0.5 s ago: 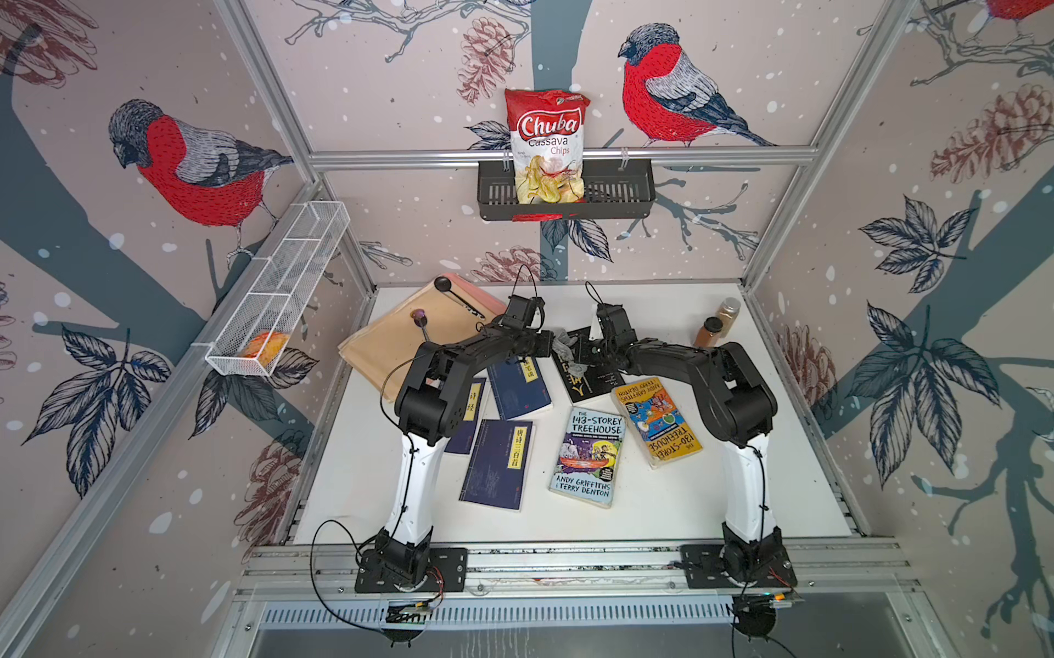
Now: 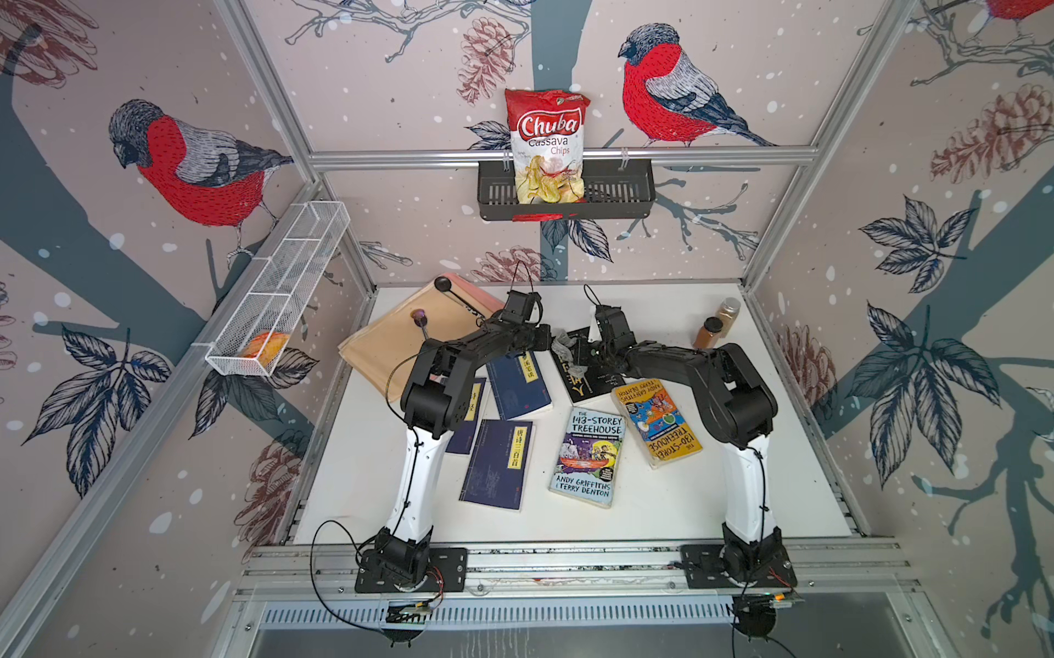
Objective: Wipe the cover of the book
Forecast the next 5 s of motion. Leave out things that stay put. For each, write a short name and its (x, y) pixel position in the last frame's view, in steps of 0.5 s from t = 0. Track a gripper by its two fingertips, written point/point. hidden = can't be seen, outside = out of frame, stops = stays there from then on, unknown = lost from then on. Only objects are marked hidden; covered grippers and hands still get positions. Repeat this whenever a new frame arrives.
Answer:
black book: (586, 364) (586, 366) (586, 368) (586, 364) (585, 359) (587, 360) (590, 384) (593, 386) (589, 380) (586, 374) (585, 372)
grey cloth: (570, 354) (569, 352) (568, 350) (570, 350) (572, 349) (573, 354) (580, 380) (601, 386) (599, 379) (597, 373) (597, 371)
yellow book: (655, 419) (659, 424) (662, 428) (663, 428) (663, 429) (664, 430) (676, 441) stops
light blue Treehouse book: (588, 456) (588, 456) (588, 456) (588, 456) (588, 456) (588, 457) (595, 471) (596, 477) stops
robot's left gripper: (546, 339)/(551, 339) (549, 336)/(551, 336) (552, 338)/(553, 338) (552, 340)/(554, 340) (551, 342)/(553, 342) (558, 342)/(560, 342) (572, 341)/(574, 341) (564, 350)/(565, 350) (562, 347)/(562, 347) (565, 357)/(565, 357) (568, 355)/(568, 355)
robot's right gripper: (568, 354)/(570, 354) (558, 343)/(559, 343) (562, 349)/(563, 349) (582, 375)/(583, 376) (565, 342)/(566, 343) (573, 357)/(574, 357) (578, 379)/(579, 379) (603, 385)/(604, 385) (594, 370)/(596, 370) (591, 364)/(592, 364) (603, 381)/(604, 382)

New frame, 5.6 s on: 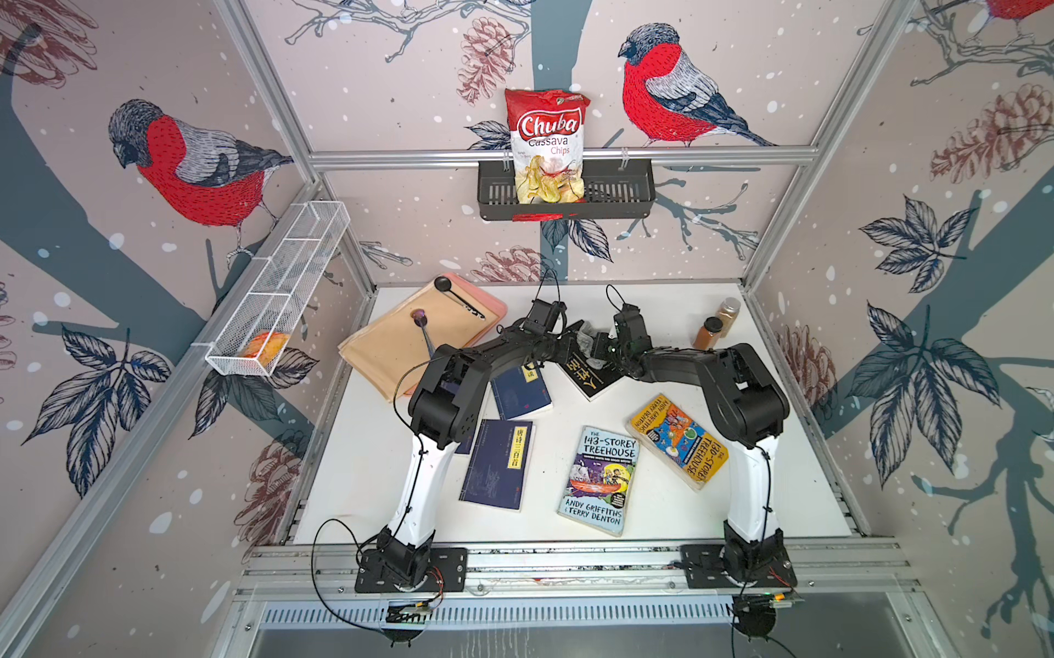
grey cloth: (593, 345) (599, 370) (590, 359) (585, 359) (607, 360) (630, 364) stops
robot's left gripper: (566, 352)/(566, 352) (567, 352)/(568, 352) (565, 349)/(565, 349) (564, 351)/(564, 351) (555, 341)/(561, 343) (501, 338)/(520, 338) (445, 345)/(477, 342) (398, 355)/(437, 347) (393, 351)/(433, 343) (397, 373)/(437, 366) (401, 373)/(440, 367)
robot's right gripper: (592, 346)/(593, 346) (603, 372)/(605, 372) (586, 358)/(588, 358) (578, 353)/(581, 354) (609, 350)/(615, 352) (623, 358)/(644, 362) (640, 334)/(672, 340) (716, 360)/(753, 378) (722, 358)/(760, 376) (715, 361)/(754, 377) (704, 363)/(743, 373)

